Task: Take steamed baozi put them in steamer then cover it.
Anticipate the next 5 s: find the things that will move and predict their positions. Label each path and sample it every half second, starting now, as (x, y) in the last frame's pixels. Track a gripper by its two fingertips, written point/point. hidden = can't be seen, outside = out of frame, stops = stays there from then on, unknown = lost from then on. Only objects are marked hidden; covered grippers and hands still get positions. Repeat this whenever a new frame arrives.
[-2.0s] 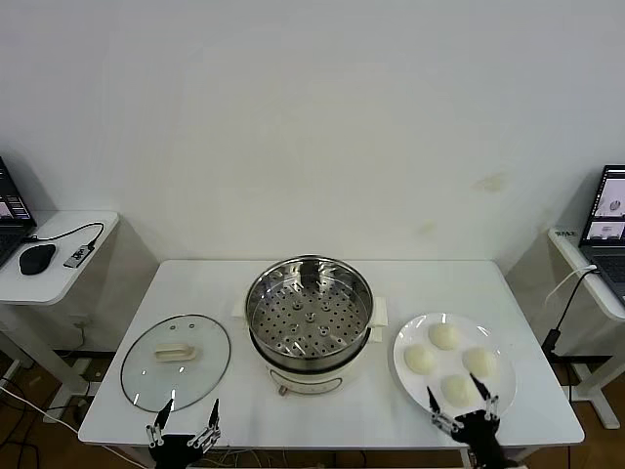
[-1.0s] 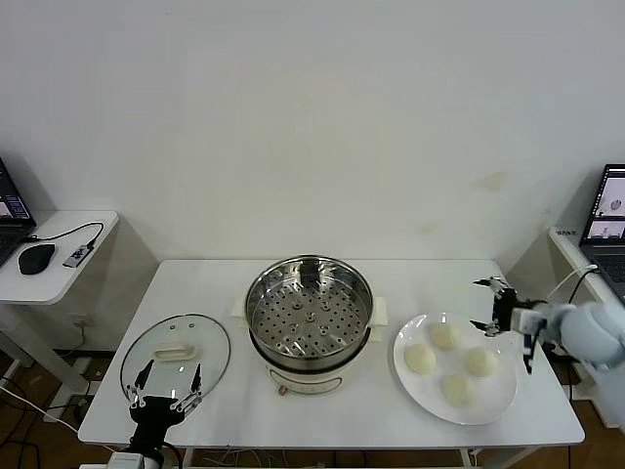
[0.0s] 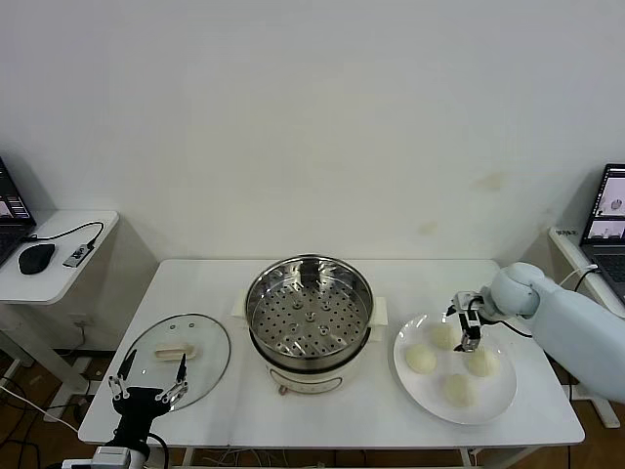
white baozi: (444, 336) (444, 336) (444, 335) (450, 318) (412, 262) (338, 255) (310, 281) (308, 286) stops
robot's left gripper: (137, 349)/(186, 353) (138, 347)/(186, 352) (137, 347)/(185, 351) (143, 347)/(190, 352) (157, 347)/(202, 351) (152, 345)/(198, 347) (150, 342)/(196, 344) (148, 340)/(195, 342) (146, 336)/(193, 338) (147, 332)/(195, 336) (141, 333)/(190, 336)
robot's right gripper: (448, 321)/(454, 353) (445, 321)/(451, 350) (447, 323)/(452, 346) (447, 286)/(451, 309) (382, 232)/(390, 257) (313, 259)/(330, 280) (299, 277)/(321, 289) (296, 278)/(323, 290) (305, 249)/(332, 275) (394, 266)/(408, 304) (436, 315)/(448, 353)

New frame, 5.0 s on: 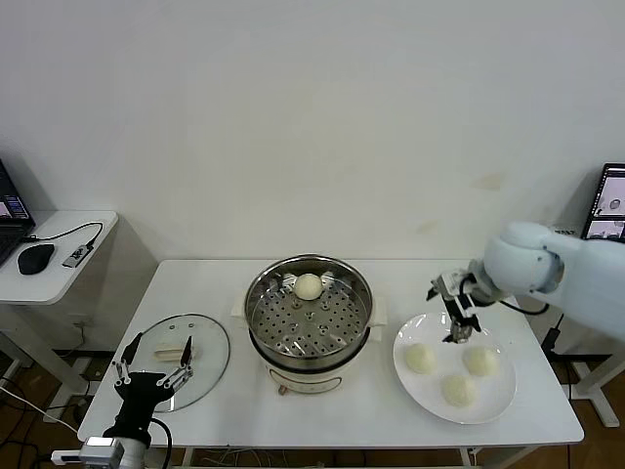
white baozi: (420, 359) (420, 359) (420, 359) (413, 346) (397, 313) (381, 281) (326, 279) (286, 304) (279, 313) stops
robot's left gripper: (141, 333)/(190, 336) (135, 334)/(184, 337) (136, 336)/(184, 338) (138, 333)/(186, 336) (141, 328)/(189, 332) (145, 326)/(193, 330) (142, 324)/(191, 327) (142, 324)/(191, 327) (145, 323)/(194, 326) (148, 323)/(197, 327) (153, 327)/(202, 332)
robot's right gripper: (436, 315)/(448, 353) (431, 333)/(441, 369) (422, 342)/(430, 375) (420, 347)/(426, 371) (429, 311)/(433, 335) (384, 257)/(386, 284) (314, 276)/(316, 302) (285, 298)/(287, 323) (283, 292)/(285, 326) (335, 271)/(344, 308) (427, 300)/(440, 340)

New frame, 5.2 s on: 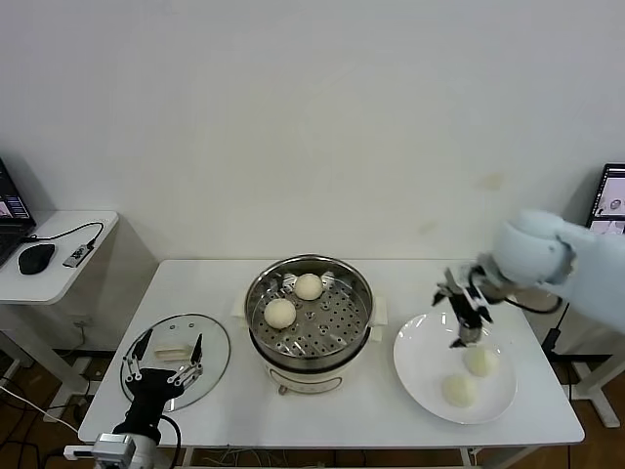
white baozi: (459, 390) (459, 390) (459, 390) (457, 386) (458, 359) (432, 292) (372, 284) (327, 299) (315, 323) (308, 338) (308, 339)
robot's left gripper: (153, 329)/(202, 334) (154, 334)/(202, 339) (151, 335)/(199, 339) (150, 334)/(198, 339) (150, 331)/(198, 336) (149, 328)/(198, 333) (141, 327)/(190, 331) (137, 326)/(186, 329) stops
robot's right gripper: (448, 321)/(462, 361) (464, 362)/(478, 402) (461, 369)/(473, 408) (455, 374)/(464, 403) (457, 343)/(464, 369) (424, 264)/(429, 291) (343, 262)/(355, 289) (309, 298)/(331, 317) (297, 327)/(323, 339) (292, 324)/(328, 339) (323, 278)/(352, 307)

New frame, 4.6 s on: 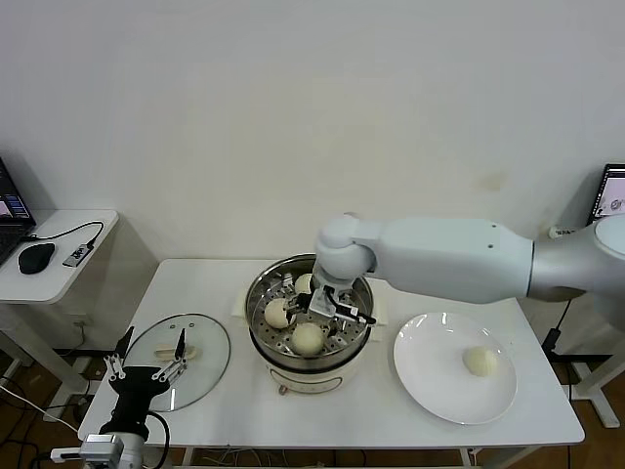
white baozi: (481, 361) (481, 361) (481, 361) (481, 361) (481, 361) (481, 361) (481, 352) (456, 304) (387, 274) (342, 287) (336, 305)
robot's left gripper: (134, 326)/(184, 328) (136, 322)/(186, 326) (143, 321)/(192, 325) (144, 326)/(192, 331) (141, 328)/(190, 332) (140, 328)/(188, 332) (141, 326)/(190, 331) stops
robot's right gripper: (293, 318)/(329, 334) (337, 271)/(363, 303) (431, 285)/(444, 322) (474, 323)/(483, 359) (486, 340)/(494, 376) (483, 348)/(488, 377) (484, 344)/(488, 366) (455, 289)/(457, 314) (382, 265)/(382, 291) (345, 280)/(347, 305) (341, 294)/(343, 319)

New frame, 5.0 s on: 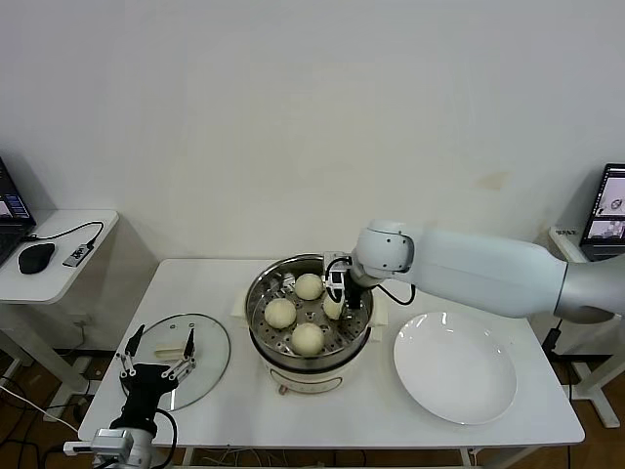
robot's left gripper: (145, 325)/(193, 328) (147, 324)/(195, 327) (145, 325)/(193, 328) (146, 334)/(193, 336) (134, 347)/(176, 363) (152, 350)/(169, 374) (161, 336)/(167, 361) (168, 322)/(172, 346) (167, 319)/(171, 340) (170, 326)/(172, 333) (165, 327)/(166, 329)
robot's right gripper: (341, 294)/(343, 319) (338, 278)/(339, 314) (338, 251)/(329, 290) (358, 240)/(332, 273) (453, 261)/(413, 277) (555, 299)/(505, 299) (589, 321)/(536, 316) (600, 328)/(545, 322) (599, 333)/(545, 326) (595, 335)/(541, 329) (590, 334)/(536, 328)

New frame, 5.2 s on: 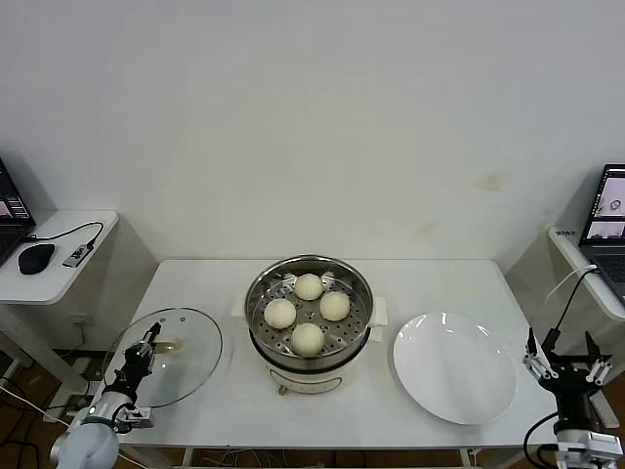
glass lid with cream handle: (162, 358) (139, 342) (166, 312) (228, 299) (283, 295) (310, 304) stops
robot's left gripper: (159, 321)/(160, 324) (130, 302)/(132, 304) (154, 267)/(156, 270) (219, 256)/(221, 259) (274, 252)/(275, 255) (304, 261)/(305, 264) (305, 266)/(306, 269) (307, 267)/(308, 270) (301, 258)/(306, 276) (285, 269)/(300, 300) (221, 303)/(266, 323)
robot's right gripper: (585, 332)/(532, 327) (570, 328)/(517, 326) (549, 328)/(498, 328) (545, 329)/(494, 330) (543, 333)/(492, 333) (542, 335)/(492, 335) (538, 336)/(489, 337) (537, 337)/(488, 339) (535, 337)/(485, 339) (531, 336)/(482, 339) (505, 335)/(458, 340)

